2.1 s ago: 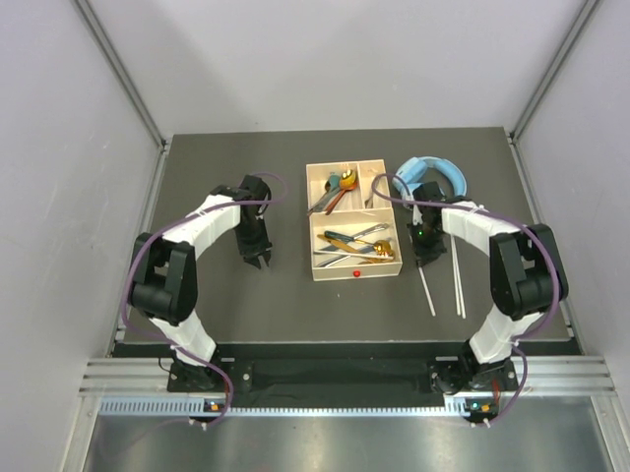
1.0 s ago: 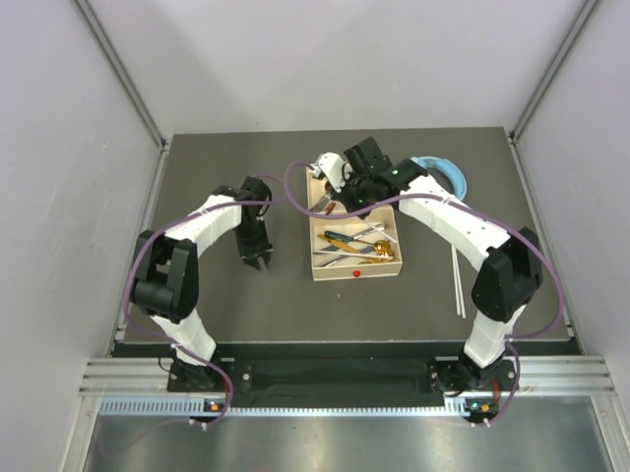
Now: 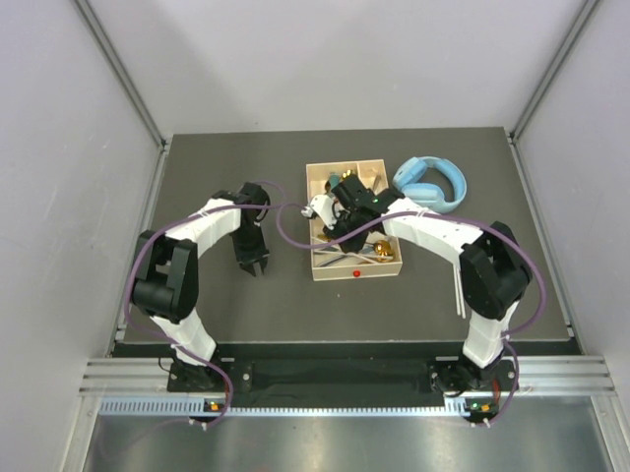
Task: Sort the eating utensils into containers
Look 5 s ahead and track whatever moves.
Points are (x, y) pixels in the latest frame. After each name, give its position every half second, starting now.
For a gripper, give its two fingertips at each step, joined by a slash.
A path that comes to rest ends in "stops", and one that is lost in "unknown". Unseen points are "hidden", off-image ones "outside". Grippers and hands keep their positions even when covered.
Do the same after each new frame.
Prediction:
white chopstick: (459, 277) (459, 277) (459, 277) (459, 277) (459, 277) (459, 277) (458, 277) (452, 276) (444, 275) stops
white chopstick: (455, 274) (455, 274) (455, 274) (455, 274) (455, 274) (455, 274) (454, 274) (450, 274) (441, 273) stops
robot's left gripper: (256, 274)/(262, 272) (255, 276)/(261, 274) (254, 276)/(260, 274) (254, 276)/(260, 274) (257, 272)/(263, 270) (260, 265)/(265, 263) stops
robot's right gripper: (344, 250)/(344, 250) (346, 253)/(347, 252) (347, 256)/(351, 250) (349, 254)/(358, 240) (417, 189)/(438, 185) (440, 247)/(460, 249) (445, 257)/(461, 260) (449, 261)/(451, 261) (443, 259)/(443, 259) (441, 256)/(441, 256) (440, 255)/(442, 256)

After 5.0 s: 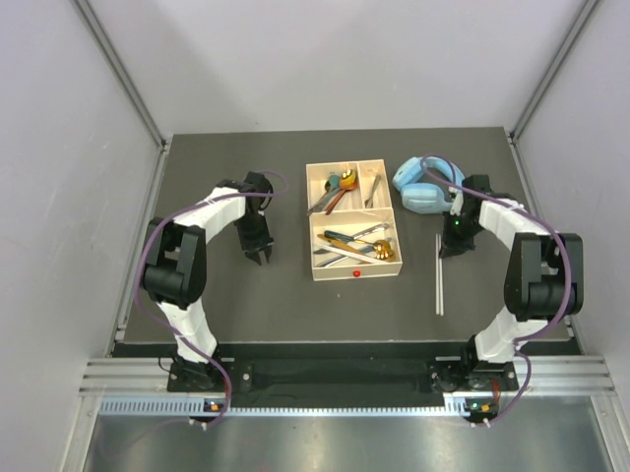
white chopstick: (441, 274) (441, 274) (440, 274) (438, 273) (435, 264) (421, 231) (387, 203) (366, 221) (348, 238) (353, 248) (353, 249)
robot's left gripper: (261, 263)/(267, 261) (261, 264)/(267, 263) (261, 266)/(266, 264) (261, 266)/(266, 264) (261, 267)/(266, 265) (261, 267)/(266, 265) (260, 269)/(266, 267) (258, 276)/(264, 275) stops
robot's right gripper: (440, 256)/(442, 256) (436, 259)/(441, 259) (435, 258)/(441, 259) (436, 259)/(437, 259) (436, 252)/(437, 252) (419, 210)/(420, 210) (377, 196)/(378, 195) (354, 209)/(354, 209) (344, 236)/(344, 236) (345, 242)/(346, 240) (353, 232)/(363, 223)

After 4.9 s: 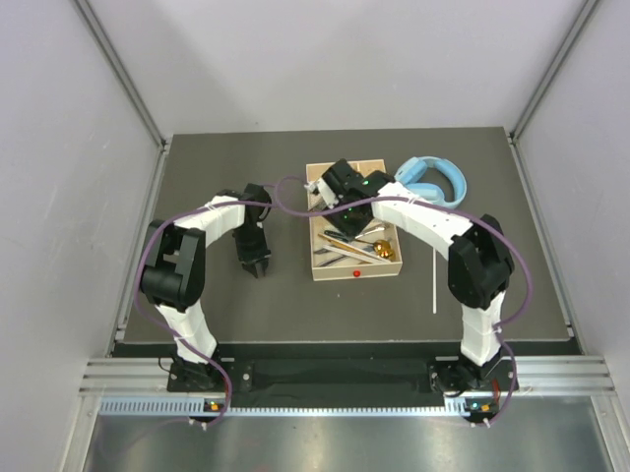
white chopstick: (434, 273) (434, 273) (434, 273) (434, 273) (436, 273) (415, 218) (374, 207) (351, 229) (351, 242) (355, 247) (355, 247)
robot's right gripper: (351, 235)/(360, 226) (429, 230)/(441, 230) (425, 254)/(437, 255) (436, 261)/(437, 261) (435, 262)/(436, 262) (425, 215)/(425, 215) (359, 194)/(360, 193) (348, 227)/(348, 227) (347, 247)/(347, 246) (346, 247)/(350, 241) (377, 192)/(394, 184)

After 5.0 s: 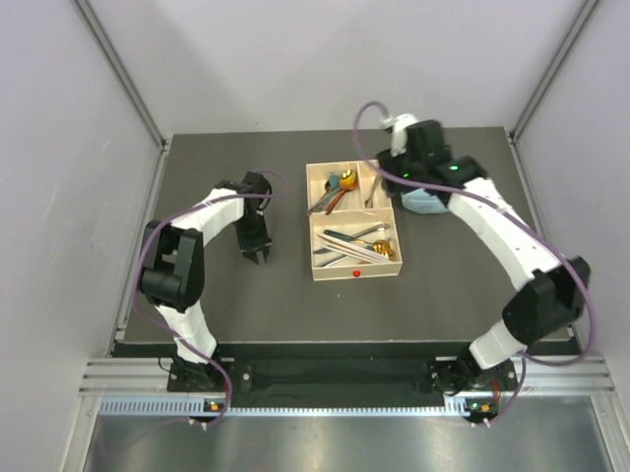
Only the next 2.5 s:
robot's left gripper: (258, 262)/(265, 260) (269, 227)/(275, 225) (270, 225)/(277, 223) stops
robot's right gripper: (383, 186)/(401, 179) (417, 199)/(434, 200) (423, 213)/(439, 219) (428, 212)/(443, 220) stops

